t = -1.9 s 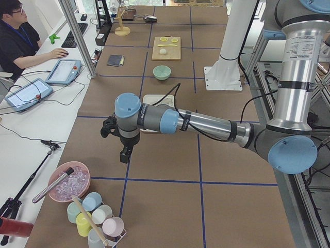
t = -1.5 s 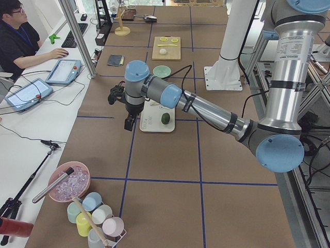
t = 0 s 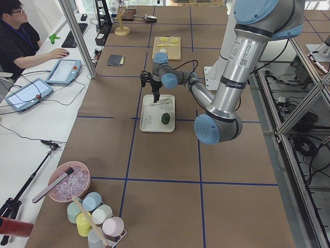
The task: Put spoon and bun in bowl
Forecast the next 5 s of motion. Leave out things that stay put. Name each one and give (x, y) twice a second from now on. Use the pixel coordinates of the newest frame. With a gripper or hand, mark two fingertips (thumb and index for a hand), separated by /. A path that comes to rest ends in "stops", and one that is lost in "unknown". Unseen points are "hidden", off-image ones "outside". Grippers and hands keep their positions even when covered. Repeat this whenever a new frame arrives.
white spoon: (161, 102) (161, 102) (161, 102) (159, 101) (158, 100) (156, 92) (152, 82) (151, 76) (150, 70) (149, 67) (151, 67)
robot's left gripper: (155, 102)/(153, 93) (157, 106)/(155, 98) (158, 108)/(156, 100) (157, 105)/(157, 102) (156, 103)/(156, 102) (150, 97)/(150, 95) (148, 84)/(148, 82) (146, 76)/(146, 74) (145, 72)/(145, 70) (145, 70)/(145, 69) (146, 68)/(145, 66)
robot's right gripper: (159, 4)/(160, 1) (158, 4)/(159, 1) (158, 5)/(158, 2) (157, 5)/(158, 2) (157, 7)/(158, 4) (158, 17)/(159, 14) (161, 33)/(161, 28) (162, 44)/(163, 39) (163, 51)/(163, 46) (163, 53)/(163, 48) (163, 51)/(163, 50)

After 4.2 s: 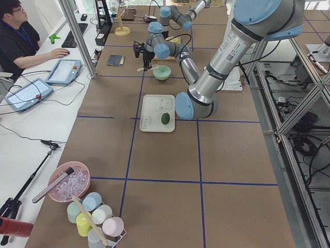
white spoon: (149, 68) (149, 67) (152, 67) (154, 67) (156, 68) (157, 70) (157, 72) stops
white bun: hidden hidden hidden hidden hidden hidden hidden hidden (162, 65) (162, 68) (163, 72)
hand on the left: (65, 51)/(70, 52) (65, 51)/(70, 52) (65, 51)/(70, 52) (65, 51)/(70, 52) (63, 51)/(67, 52) (53, 52)/(58, 53) (43, 52)/(48, 53) (34, 55)/(39, 56) (26, 62)/(30, 63) (23, 66)/(27, 67) (23, 66)/(27, 67)
hand on the right: outside outside outside outside outside outside outside (35, 53)/(38, 53) (30, 57)/(33, 59) (28, 59)/(31, 61) (28, 59)/(31, 61)
robot's left gripper: (145, 71)/(145, 69) (145, 70)/(145, 68) (147, 67)/(146, 65) (150, 69)/(149, 67) (153, 71)/(152, 70) (156, 71)/(153, 63) (152, 71)/(151, 62) (143, 79)/(144, 70) (134, 85)/(137, 77) (130, 88)/(133, 79) (124, 95)/(130, 87)
robot's right gripper: (163, 52)/(163, 47) (163, 53)/(163, 50) (162, 50)/(162, 49) (161, 46)/(161, 45) (160, 44)/(160, 44) (159, 44)/(159, 43) (158, 45)/(158, 44) (159, 53)/(159, 53) (161, 64)/(161, 63) (161, 66)/(161, 64) (160, 66)/(161, 61)

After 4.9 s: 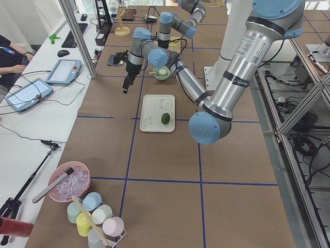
robot's left gripper: (125, 94)/(130, 86) (117, 105)/(125, 97) (116, 130)/(125, 119) (118, 158)/(128, 143) (121, 174)/(129, 157) (129, 184)/(135, 165) (133, 185)/(138, 166) (132, 175)/(136, 156) stops
robot's right gripper: (161, 66)/(161, 61) (158, 59)/(160, 54) (156, 41)/(157, 35) (155, 20)/(154, 15) (162, 6)/(160, 2) (166, 2)/outside stops

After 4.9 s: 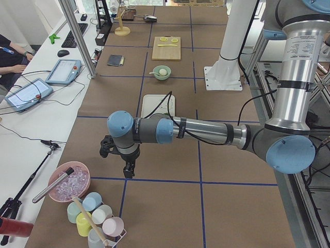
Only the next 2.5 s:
hand on the left: (23, 65)/(27, 66) (15, 53)/(19, 54) (7, 41)/(11, 42) (23, 61)/(27, 62) stops
hand on the right: (28, 59)/(31, 61) (22, 48)/(24, 46) (15, 38)/(16, 32) outside outside outside

